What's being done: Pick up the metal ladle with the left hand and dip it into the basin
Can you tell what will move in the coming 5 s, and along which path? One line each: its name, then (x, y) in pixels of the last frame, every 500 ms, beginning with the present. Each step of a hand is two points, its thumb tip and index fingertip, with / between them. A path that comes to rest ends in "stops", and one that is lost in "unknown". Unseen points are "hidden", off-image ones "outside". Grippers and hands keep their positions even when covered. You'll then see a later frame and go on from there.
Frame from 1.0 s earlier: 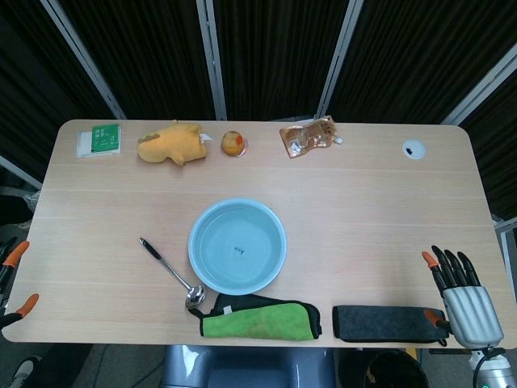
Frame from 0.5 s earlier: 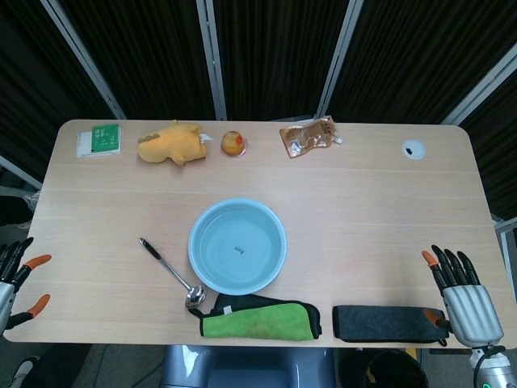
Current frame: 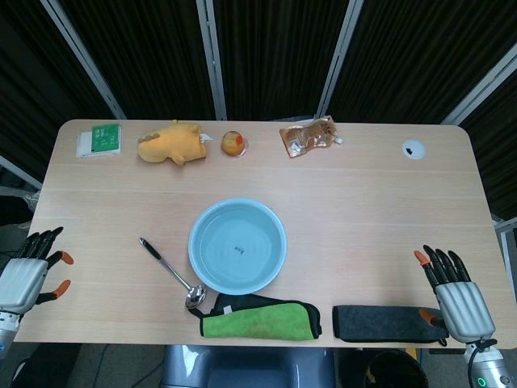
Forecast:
metal ladle with black handle: (174, 273) (174, 273) (174, 273) (174, 273) (174, 273) (174, 273) (174, 273) (175, 275) (175, 273) (176, 292) (176, 306)
left robot hand: (69, 280)/(72, 263) (104, 268)/(107, 252) (132, 265)/(136, 248) (147, 266)/(152, 251) (162, 265)/(166, 251) (164, 269)/(166, 259) (164, 271)/(166, 261) (161, 267)/(162, 262) (158, 268)/(158, 264) (155, 288)/(156, 284) (152, 305)/(154, 300)
right robot hand: (420, 310)/(415, 251) (426, 308)/(423, 249) (428, 306)/(426, 246) (428, 304)/(427, 244) (427, 304)/(425, 244) (431, 303)/(430, 243) (431, 303)/(431, 243) (431, 303)/(431, 243) (430, 303)/(429, 243) (424, 306)/(421, 247) (417, 309)/(410, 251)

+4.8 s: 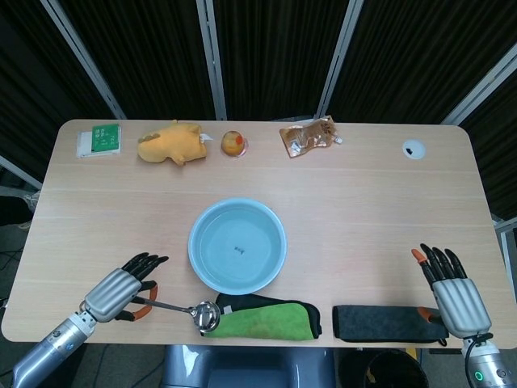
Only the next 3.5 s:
metal ladle with black handle: (174, 308) (179, 303) (180, 262) (192, 246) (207, 233) (221, 242) (227, 247) (224, 249)
left robot hand: (150, 306)/(152, 302) (155, 302)/(157, 297) (159, 264)/(161, 258) (170, 245)/(172, 239) (186, 231)/(187, 226) (200, 239)/(202, 234) (206, 243)/(208, 238) (203, 246)/(204, 241)

